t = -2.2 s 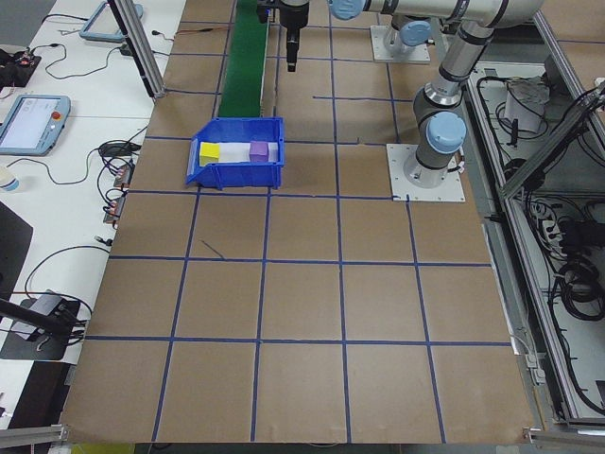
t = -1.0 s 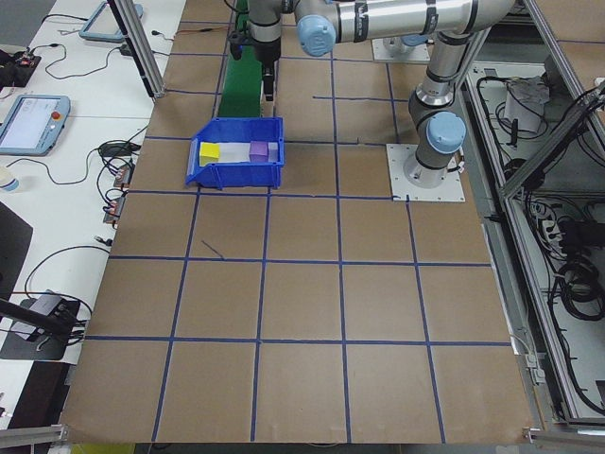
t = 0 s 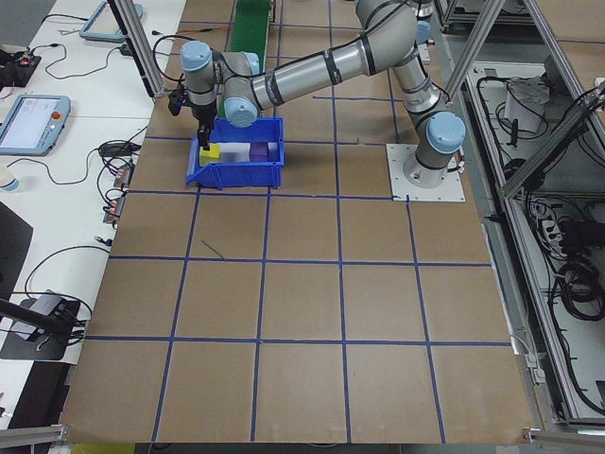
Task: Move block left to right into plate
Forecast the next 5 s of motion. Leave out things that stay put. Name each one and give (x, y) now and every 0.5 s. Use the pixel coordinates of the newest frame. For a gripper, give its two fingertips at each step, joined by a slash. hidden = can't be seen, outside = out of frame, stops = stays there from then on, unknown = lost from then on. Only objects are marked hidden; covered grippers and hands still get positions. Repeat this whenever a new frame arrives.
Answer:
yellow block: (209, 154) (209, 154) (211, 149) (216, 132) (221, 114) (234, 89) (240, 95) (241, 94) (241, 91) (242, 85) (243, 79)
robot's left gripper: (207, 148)/(211, 129) (201, 160)/(205, 141) (204, 162)/(206, 155) (201, 155)/(202, 149) (214, 123)/(215, 117) (227, 97)/(228, 91) (233, 105)/(235, 92) (233, 101)/(237, 84) (230, 76)/(232, 56) (237, 107)/(239, 87) (253, 137)/(256, 117)

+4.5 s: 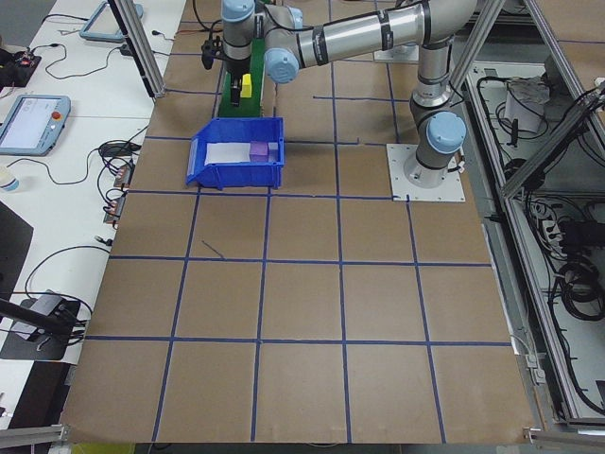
yellow block: (242, 85) (243, 80) (243, 74) (244, 68) (245, 63) (245, 57) hidden hidden hidden hidden hidden
purple block: (259, 152) (259, 152) (259, 152) (259, 152) (256, 147) (253, 142) (248, 119) (241, 90) stops
robot's left gripper: (236, 105)/(238, 84) (253, 136)/(256, 116) (255, 147)/(258, 127) (257, 158)/(259, 138) (256, 159)/(257, 149) (250, 154)/(251, 144) (241, 122)/(242, 112) (236, 95)/(237, 87) (235, 102)/(239, 88) (235, 104)/(239, 87) (255, 63)/(258, 45)
robot's right gripper: outside outside outside outside outside (249, 3)/(250, 2) (250, 6)/(252, 5) stops

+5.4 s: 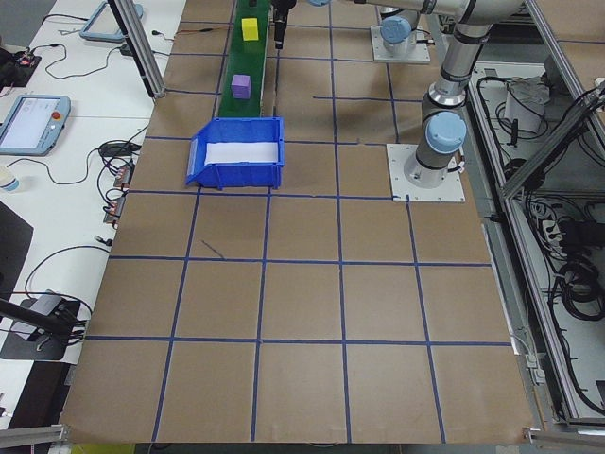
yellow block: (250, 29) (251, 24) (251, 20) (252, 16) (253, 11) (253, 7) (253, 4) hidden hidden hidden hidden
purple block: (241, 86) (242, 81) (243, 75) (244, 69) (244, 64) (245, 58) (246, 53) (246, 48) (247, 43) (248, 38) (248, 34)
robot's right gripper: (251, 8)/(254, 8) (250, 7)/(253, 7) (249, 7)/(251, 7) (249, 8)/(252, 7) (249, 8)/(252, 6) (252, 10)/(254, 5) (253, 10)/(254, 9) (256, 0)/outside outside outside outside

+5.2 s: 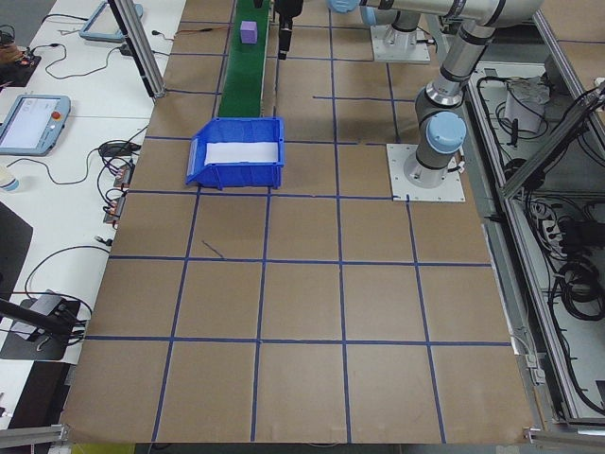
purple block: (249, 32) (249, 27) (250, 23) (250, 18) (251, 15) (252, 11) (252, 7) hidden hidden hidden hidden
robot's right gripper: outside outside outside outside outside outside (244, 0)/(251, 0) (250, 11)/(254, 8) (254, 8)/(255, 6) outside outside

